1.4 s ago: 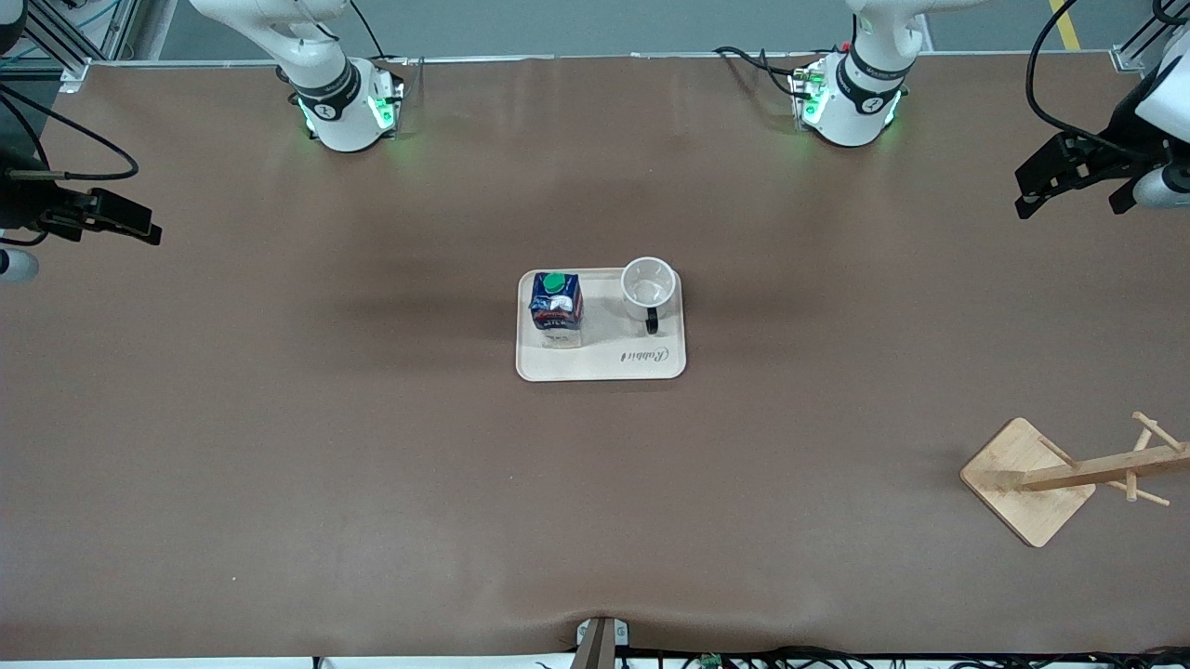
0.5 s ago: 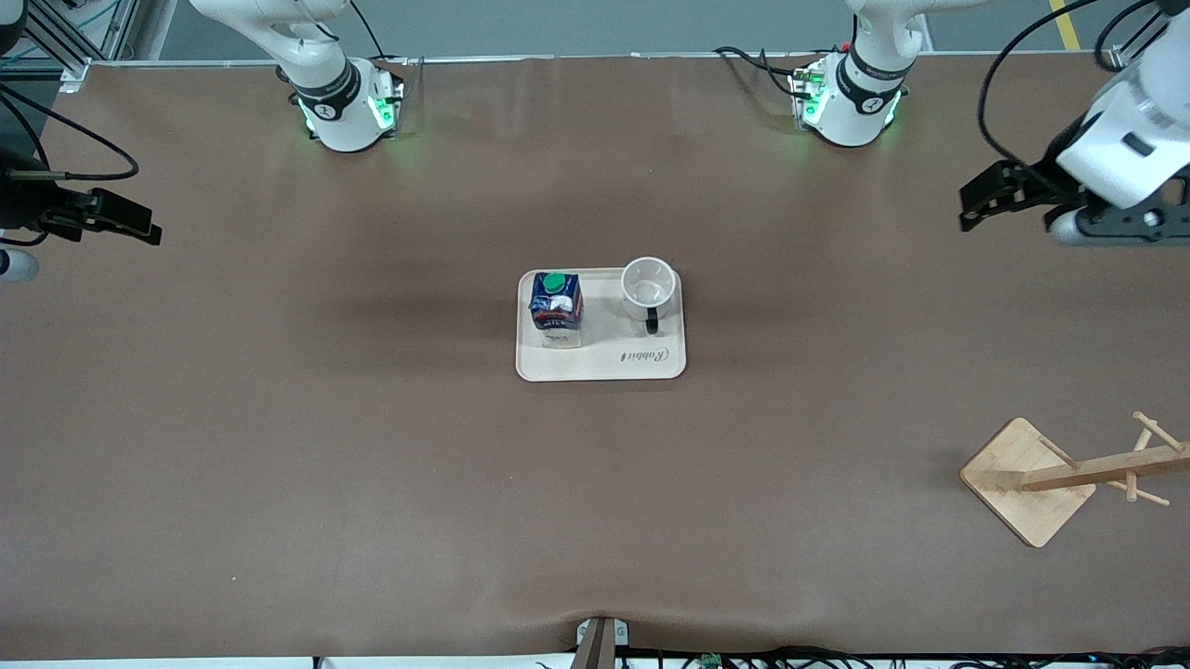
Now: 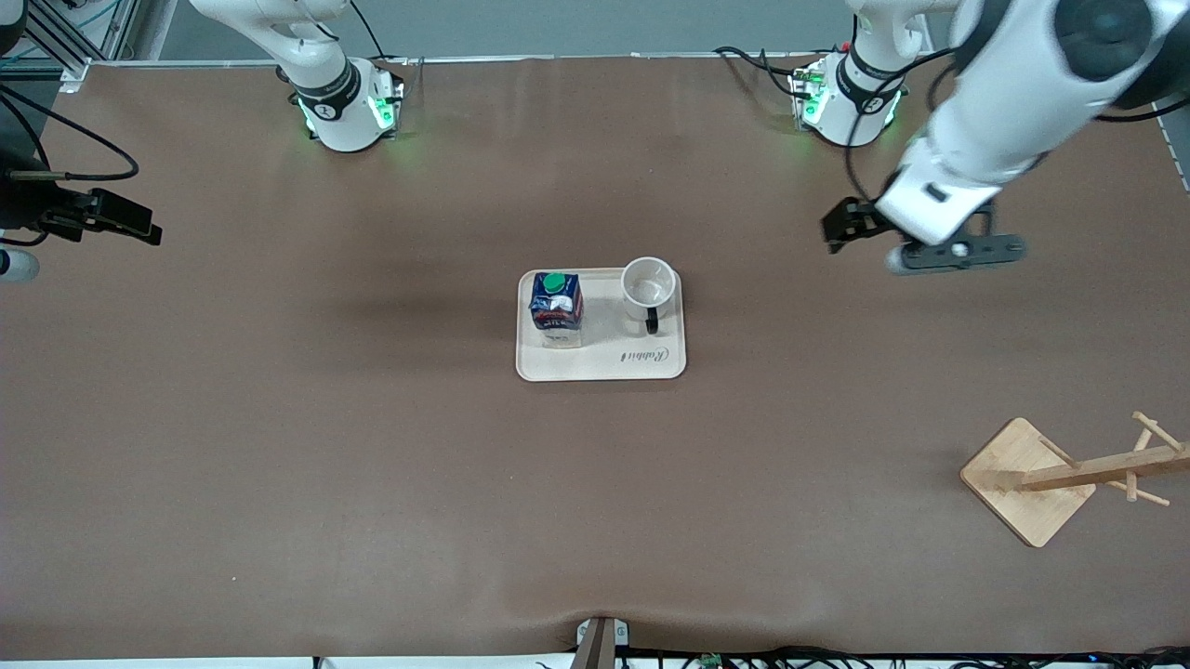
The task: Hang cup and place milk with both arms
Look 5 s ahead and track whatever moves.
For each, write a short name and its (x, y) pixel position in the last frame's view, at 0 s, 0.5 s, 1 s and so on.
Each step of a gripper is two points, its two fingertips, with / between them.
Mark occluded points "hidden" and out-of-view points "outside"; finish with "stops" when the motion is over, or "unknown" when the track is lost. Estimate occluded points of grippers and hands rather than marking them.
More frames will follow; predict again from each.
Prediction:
white smiley mug: (647, 292) (647, 292) (647, 292) (647, 292) (647, 292) (645, 294) (641, 298) (653, 309) (725, 312) (832, 309) (950, 310)
robot's left gripper: (829, 248)/(896, 243) (739, 270)/(787, 259) (700, 270)/(741, 259) (681, 273)/(710, 263) (660, 268)/(687, 259) (653, 271)/(677, 263) (656, 287)/(670, 281) (668, 300)/(672, 298) (750, 289)/(754, 288) (868, 302)/(873, 301) (956, 301)/(961, 300)
robot's right gripper: (84, 234)/(157, 237) (85, 234)/(158, 237) (86, 235)/(160, 237) (96, 242)/(168, 244) (98, 242)/(170, 244) (128, 250)/(198, 250) (202, 255)/(268, 255) (291, 259)/(352, 266) (371, 247)/(430, 261) (410, 253)/(467, 270) (502, 252)/(555, 272)

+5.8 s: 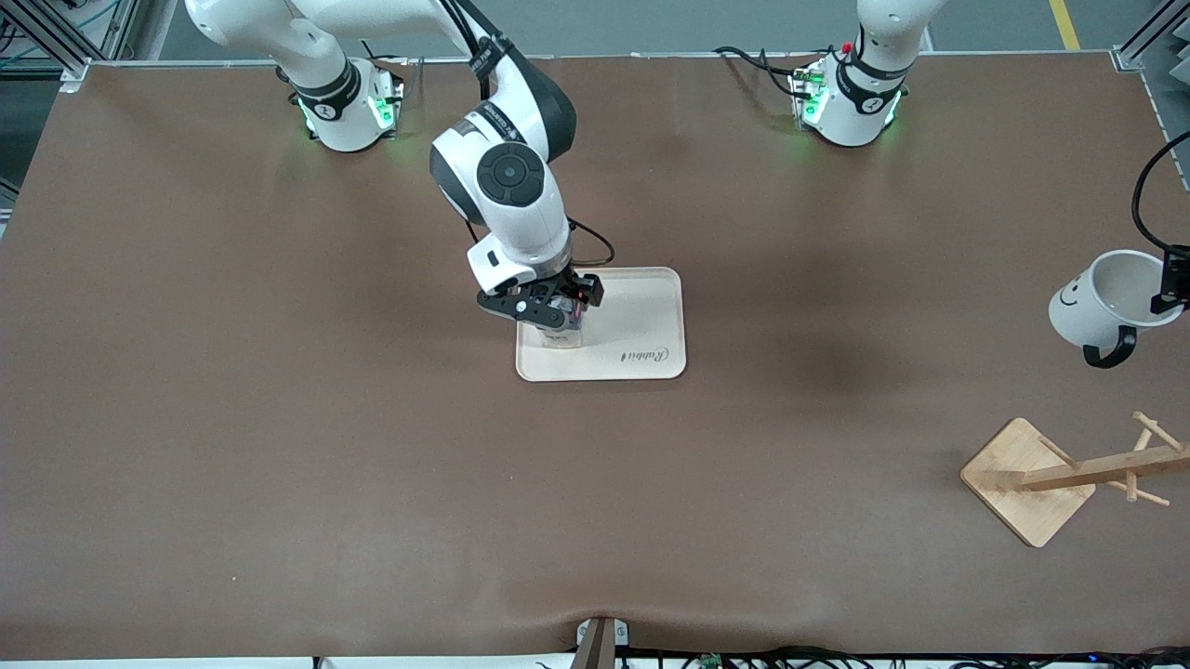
white smiley mug: (1112, 305) (1122, 337) (1130, 366) (1134, 371) (1140, 381) (1133, 402) (1119, 430) stops
blue milk carton: (556, 307) (516, 286) (452, 270) (303, 299) (230, 318) (222, 331) (225, 338) (225, 338) (225, 337) (229, 334) (233, 331)
robot's left gripper: (1155, 307)/(1161, 309) (1172, 347)/(1178, 350) (1176, 379)/(1181, 381) (1182, 382)/(1187, 385) outside (1170, 385)/outside (1156, 354)/outside (1094, 327)/(1167, 343) (1008, 335)/(1081, 334) (989, 333)/(1067, 335) (980, 302)/(1064, 301)
robot's right gripper: (533, 291)/(584, 305) (516, 294)/(552, 305) (414, 261)/(450, 273) (254, 298)/(292, 304) (167, 324)/(201, 326) (171, 331)/(204, 334) (177, 340)/(209, 342) (176, 339)/(210, 342) (177, 337)/(213, 340) (178, 333)/(218, 336) (184, 331)/(225, 334)

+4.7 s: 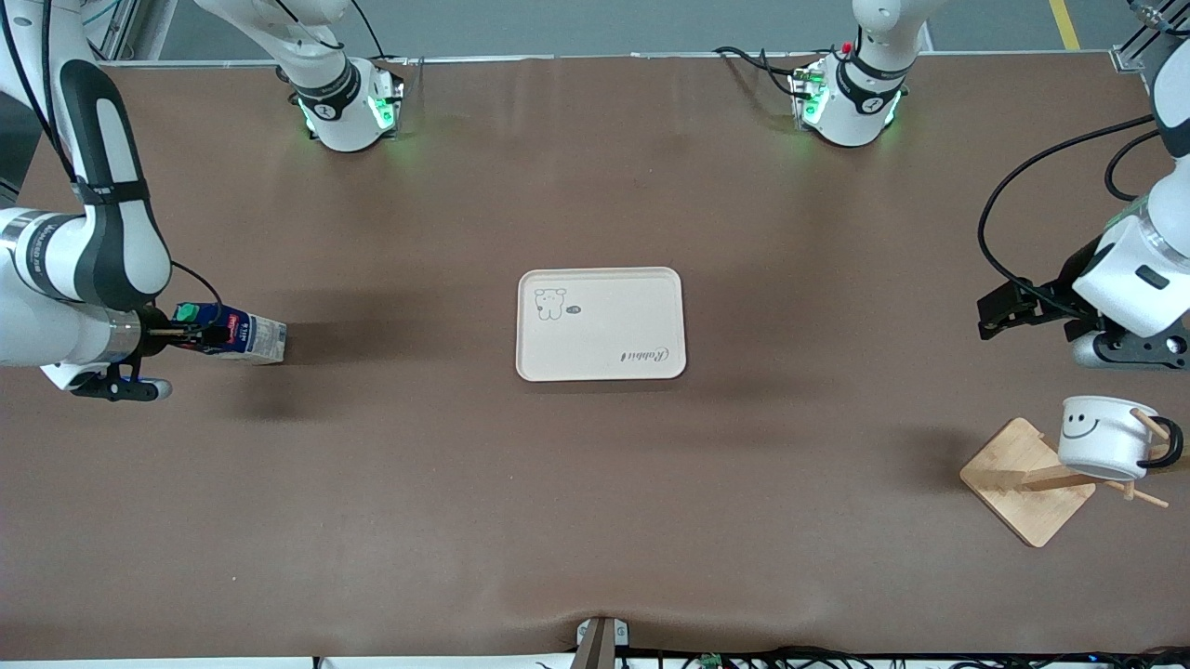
robot's left gripper: (986, 332)/(1065, 334) (985, 280)/(1070, 277) (1016, 240)/(1105, 235) (1016, 234)/(1106, 231) (1019, 228)/(1108, 226) (1033, 230)/(1122, 226) stops
robot's right gripper: (183, 331)/(224, 334) (187, 326)/(229, 329) (171, 316)/(223, 319) (170, 310)/(224, 312) (178, 300)/(235, 296) (93, 304)/(167, 297) (81, 230)/(160, 236) (77, 204)/(154, 215) (63, 240)/(143, 246) (43, 229)/(121, 238) (75, 221)/(156, 223)

